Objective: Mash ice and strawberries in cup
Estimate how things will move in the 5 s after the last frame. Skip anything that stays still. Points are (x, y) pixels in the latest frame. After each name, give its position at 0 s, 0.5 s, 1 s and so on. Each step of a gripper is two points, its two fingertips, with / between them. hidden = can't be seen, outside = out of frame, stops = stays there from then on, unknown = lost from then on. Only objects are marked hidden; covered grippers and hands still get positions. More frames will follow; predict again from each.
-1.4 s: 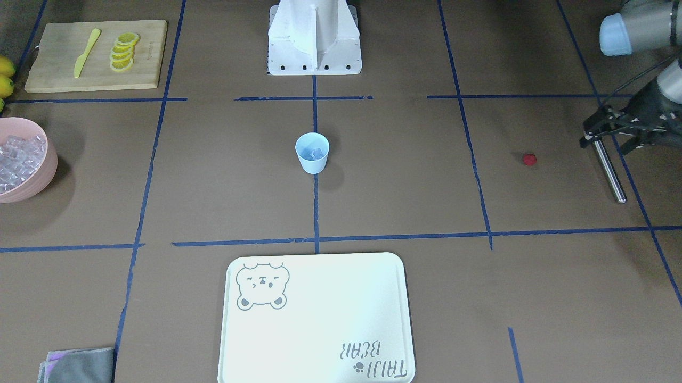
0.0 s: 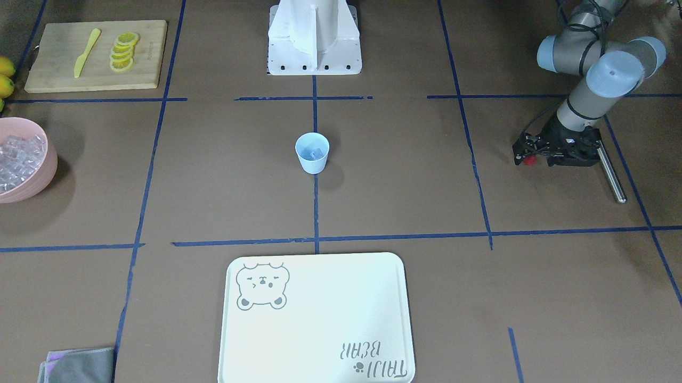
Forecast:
red strawberry: (530, 160) (513, 158) (496, 156) (464, 151) (385, 136) (355, 142) (333, 151) (319, 157) stops
robot's left gripper: (547, 166)/(516, 164) (533, 166)/(521, 165) (520, 161)/(509, 159) (469, 159)/(456, 158) (389, 141)/(376, 141) (334, 140)/(321, 141) (324, 142)/(310, 143) (338, 137)/(299, 140) (393, 148)/(354, 146) (516, 163)/(474, 156) (621, 150)/(579, 145)

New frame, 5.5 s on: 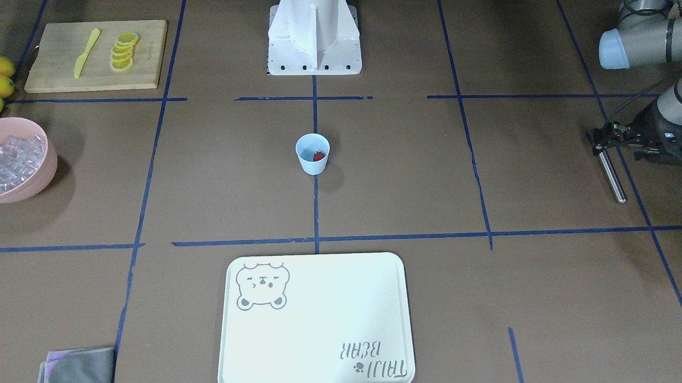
metal muddler with black tip: (607, 165) (607, 165) (607, 165) (607, 165) (607, 165) (607, 165) (606, 165) (603, 166) (587, 183) (541, 180) (481, 171)
robot's left gripper: (633, 157)/(595, 153) (636, 171)/(600, 168) (633, 175)/(602, 174) (631, 175)/(602, 176) (629, 176)/(600, 177) (622, 178)/(595, 178) (614, 179)/(598, 179) (612, 180)/(599, 180) (597, 195)/(587, 193) (565, 223)/(552, 215) (508, 215)/(496, 202)

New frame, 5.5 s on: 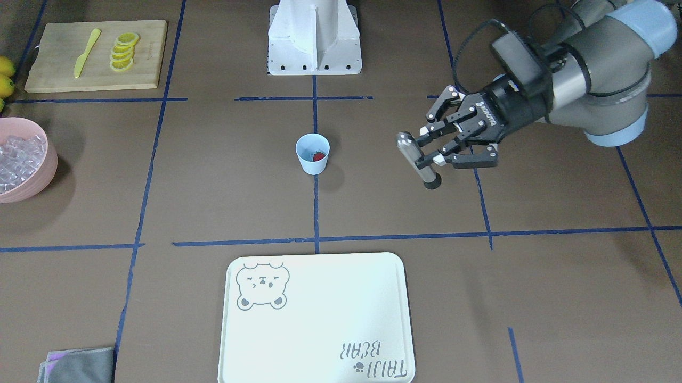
metal muddler with black tip: (419, 161) (353, 131) (309, 113) (308, 118) (307, 123) (308, 127) (309, 131) (316, 139) (335, 152) (354, 165) (432, 173)
robot's left gripper: (394, 156)/(387, 142) (316, 115)/(312, 103) (305, 113)/(301, 102) (302, 116)/(298, 107) (302, 123)/(298, 113) (298, 123)/(294, 113) (303, 128)/(298, 118) (306, 133)/(300, 122) (311, 145)/(302, 134) (353, 185)/(342, 177) (450, 188)/(436, 182)

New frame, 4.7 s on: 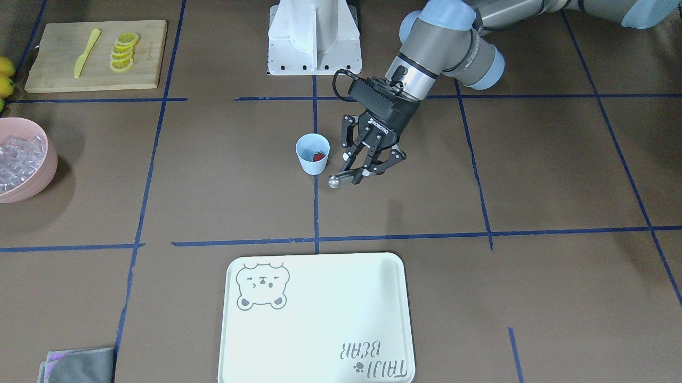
metal muddler with black tip: (361, 170) (479, 174) (548, 166) (588, 150) (602, 148) (606, 154) (609, 159) stops
robot's left gripper: (385, 192)/(374, 184) (492, 186)/(478, 181) (575, 173)/(561, 173) (611, 159)/(599, 160) (619, 167)/(607, 168) (620, 170)/(609, 172) (620, 173)/(609, 174) (620, 174)/(603, 175) (621, 168)/(586, 167) outside/(644, 151) outside

